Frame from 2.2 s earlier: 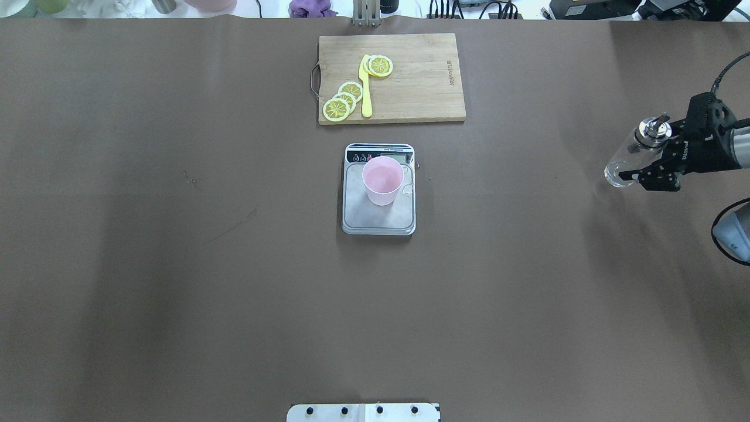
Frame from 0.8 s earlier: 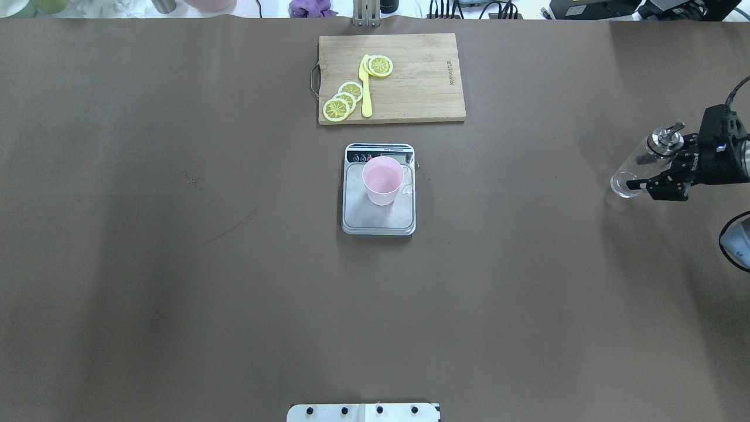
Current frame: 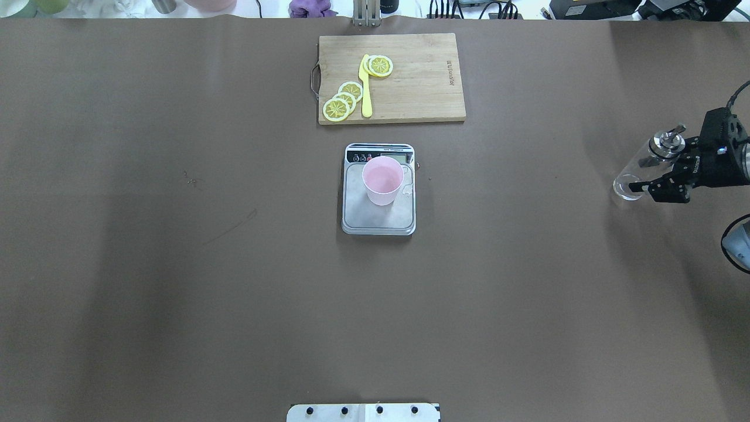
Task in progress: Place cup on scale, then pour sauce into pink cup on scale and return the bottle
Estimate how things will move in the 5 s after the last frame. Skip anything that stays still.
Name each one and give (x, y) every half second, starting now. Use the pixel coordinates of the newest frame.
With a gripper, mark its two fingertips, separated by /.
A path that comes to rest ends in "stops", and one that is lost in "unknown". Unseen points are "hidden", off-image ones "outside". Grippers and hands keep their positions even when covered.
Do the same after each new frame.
black robot gripper: (629, 186)/(640, 163) (628, 185)/(639, 162) (630, 189)/(645, 159) (630, 189)/(647, 158) (638, 196)/(655, 165) (670, 200)/(688, 170) (704, 204)/(723, 174) (724, 206)/(743, 177) outside outside outside

